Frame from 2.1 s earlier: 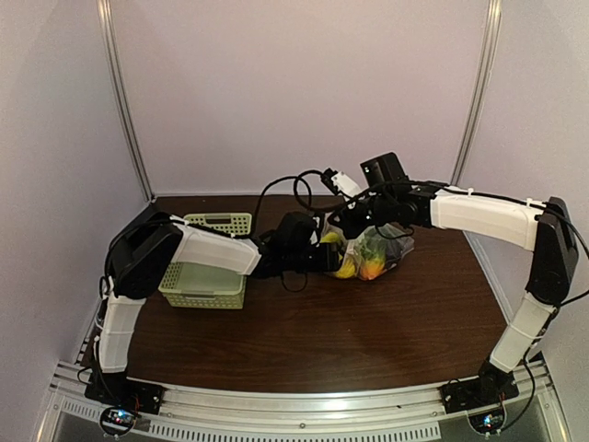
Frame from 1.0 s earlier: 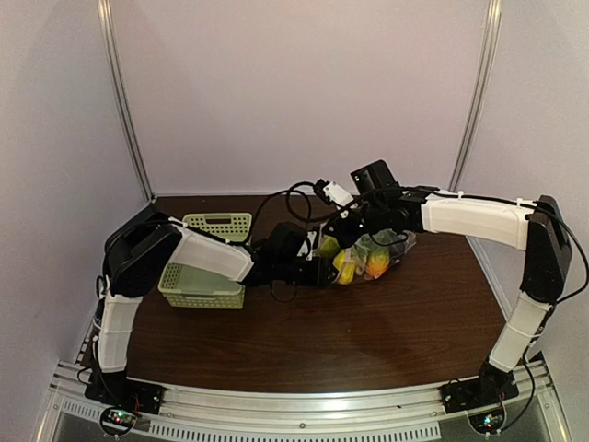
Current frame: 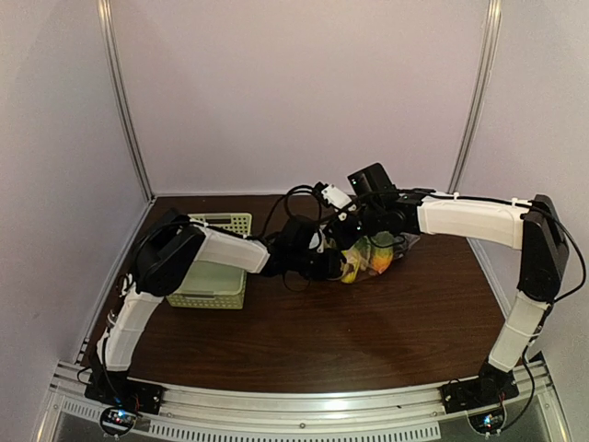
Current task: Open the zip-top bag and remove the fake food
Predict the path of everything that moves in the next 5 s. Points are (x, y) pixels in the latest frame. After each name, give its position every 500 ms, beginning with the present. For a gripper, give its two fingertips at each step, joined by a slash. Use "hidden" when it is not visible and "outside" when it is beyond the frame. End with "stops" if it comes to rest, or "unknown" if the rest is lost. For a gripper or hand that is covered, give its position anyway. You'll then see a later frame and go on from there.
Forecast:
clear zip-top bag: (368, 251) (359, 252) (356, 250) (355, 250) (355, 249) (356, 248) (357, 249) (363, 248) (361, 244) (358, 254) (358, 259)
yellow toy mango: (350, 265) (327, 253) (315, 246) (293, 250) (248, 242) (219, 241) (227, 244) (228, 247) (224, 246) hidden hidden
green-yellow toy citrus: (335, 247) (324, 245) hidden (325, 245) (326, 244) (328, 244) (329, 247) (335, 251) (334, 248) (331, 260) hidden
white toy radish with green leaves: (364, 247) (351, 248) (347, 246) (346, 246) (346, 245) (347, 243) (349, 244) (354, 244) (355, 243) (352, 253) (351, 259)
orange-green toy papaya: (381, 255) (369, 262) (368, 263) (369, 263) (371, 262) (373, 260) (375, 262) (383, 263) (382, 263) (379, 271) (375, 275)
left gripper: (354, 269)/(352, 256) (333, 256)/(330, 245) (319, 248)/(315, 238) (295, 255)/(291, 243) (251, 250)/(246, 237) (223, 247)/(218, 235) (231, 247)/(229, 235) (236, 235)/(235, 218) (230, 203)/(234, 182) (285, 230)/(279, 215) (321, 255)/(312, 242)
right gripper: (322, 231)/(324, 233) (321, 228)/(322, 229) (322, 226)/(324, 228) (325, 226)/(327, 228) (329, 225)/(331, 227) (330, 225)/(332, 227) (332, 227)/(334, 229) (349, 224)/(350, 225) (352, 214)/(353, 216) (345, 230)/(347, 232) (337, 237)/(339, 238)

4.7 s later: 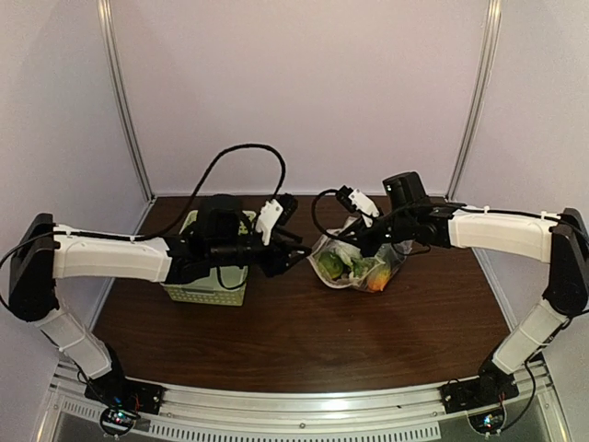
orange-green toy papaya: (378, 275) (373, 274) (367, 273) (363, 270) (359, 268) (360, 269) (362, 270) stops
left gripper: (312, 251)/(303, 239) (328, 257)/(321, 245) (341, 262)/(335, 249) (341, 260)/(335, 248) (340, 259)/(334, 247) (331, 261)/(326, 249) (327, 267)/(322, 258) (326, 273)/(322, 262) (326, 272)/(322, 261) (330, 270)/(325, 261) (332, 276)/(326, 265)
right gripper: (341, 236)/(342, 238) (333, 237)/(335, 239) (327, 239)/(329, 241) (325, 243)/(326, 245) (322, 247)/(324, 249) (321, 247)/(323, 249) (321, 248)/(323, 250) (321, 253)/(323, 255) (322, 256)/(324, 258) stops

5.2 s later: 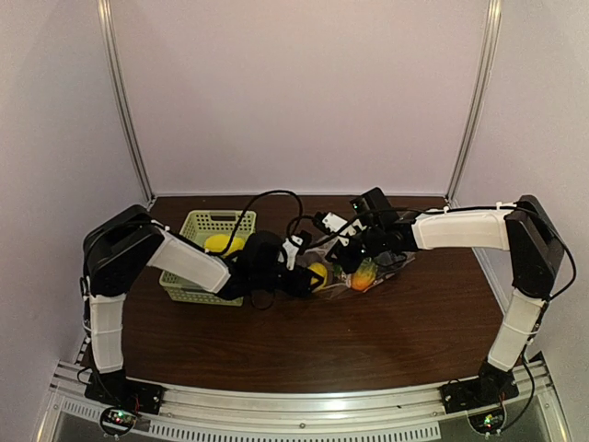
green-yellow toy citrus: (315, 276) (298, 269) (233, 240) hidden hidden hidden (200, 248) (202, 255) hidden hidden hidden
left gripper: (323, 280)/(318, 269) (308, 271)/(302, 261) (242, 246)/(236, 232) (214, 255)/(204, 244) (211, 257)/(199, 246) (214, 256)/(196, 245) (219, 252)/(200, 240) (253, 248)/(252, 232) (293, 253)/(292, 241) (328, 258)/(321, 250) (333, 270)/(329, 261)
right gripper: (326, 257)/(328, 259) (326, 257)/(328, 259) (326, 257)/(328, 259) (326, 257)/(328, 259) (326, 257)/(328, 259) (326, 257)/(328, 259) (327, 256)/(328, 258) (329, 246)/(331, 248) (329, 245)/(331, 247) (329, 250)/(330, 251) (328, 256)/(330, 258)

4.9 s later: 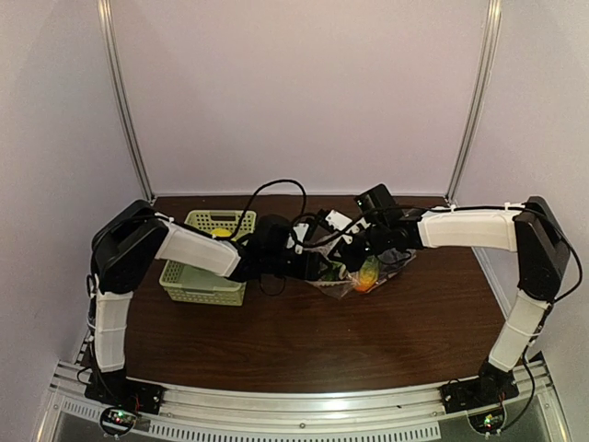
white toy radish with green leaves: (339, 263) (336, 266) (330, 259) (319, 267) (316, 274) (315, 275) (306, 278) (297, 281) (273, 285) (242, 278) (224, 267)
left gripper: (333, 270)/(329, 261) (332, 274)/(329, 267) (328, 263)/(325, 259) (312, 271)/(310, 267) (309, 281)/(305, 276) (318, 267)/(313, 259) (311, 273)/(306, 264) (305, 280)/(299, 268) (284, 285)/(278, 274) (252, 279)/(245, 269) (233, 268)/(227, 260)

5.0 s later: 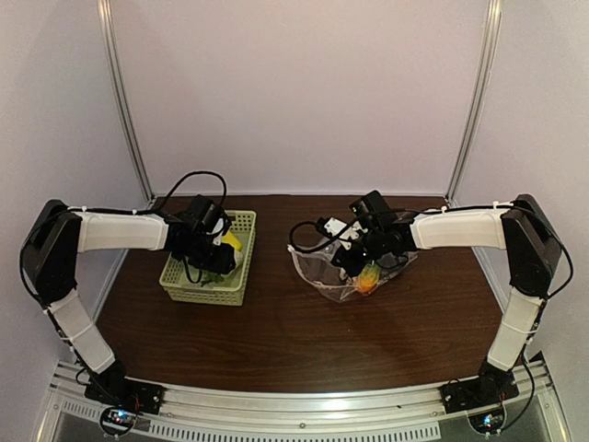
clear zip-top bag: (351, 267) (350, 267) (350, 267) (356, 248) (355, 235) (350, 234) (340, 251) (340, 260) (341, 270) (343, 274) (348, 276)
white toy radish with green leaves: (225, 266) (233, 263) (241, 260) stops
orange-green toy papaya: (367, 277) (367, 278) (367, 278) (372, 267) (376, 259) (370, 258) (358, 275) (352, 284) (348, 290) (349, 293) (354, 295)
left gripper: (234, 267)/(227, 259) (242, 260)/(239, 247) (245, 249)/(249, 230) (245, 212)/(254, 194) (246, 231)/(253, 209) (289, 188)/(274, 178) (316, 215)/(307, 207) (324, 244)/(316, 236) (322, 263)/(316, 252) (325, 272)/(319, 260) (329, 280)/(323, 269)
right gripper: (330, 261)/(332, 262) (330, 262)/(332, 264) (329, 262)/(331, 264) (344, 221)/(346, 222) (359, 191)/(361, 192) (348, 185)/(349, 187) (327, 207)/(329, 209) (319, 219)/(321, 221) (315, 229)/(317, 230) (318, 236)/(320, 238) (323, 240)/(325, 242)

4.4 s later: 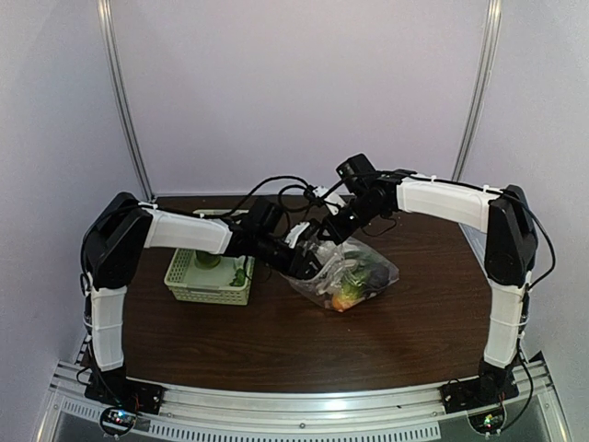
clear zip-top bag: (342, 274) (347, 276) (352, 278) (358, 279) (363, 279) (366, 281) (367, 281) (357, 279) (347, 278) stops
orange-green toy papaya: (349, 293) (354, 295) (359, 297) (362, 297) (365, 297) (370, 297) (371, 297) (360, 296) (352, 297) (356, 299) (358, 298)
left gripper: (324, 271)/(318, 259) (328, 279)/(323, 267) (332, 287)/(327, 276) (338, 289)/(332, 279) (343, 289)/(337, 280) (346, 291)/(340, 282) (345, 291)/(340, 282) (334, 285)/(329, 278) (324, 285)/(319, 279) (327, 282)/(322, 278) (334, 284)/(329, 277)
right gripper: (318, 236)/(319, 238) (322, 239)/(324, 241) (327, 243)/(329, 245) (331, 246)/(333, 248) (335, 249)/(337, 251) (339, 251)/(341, 253) (341, 253)/(343, 255) (336, 253)/(338, 254) (332, 253)/(334, 255) stops

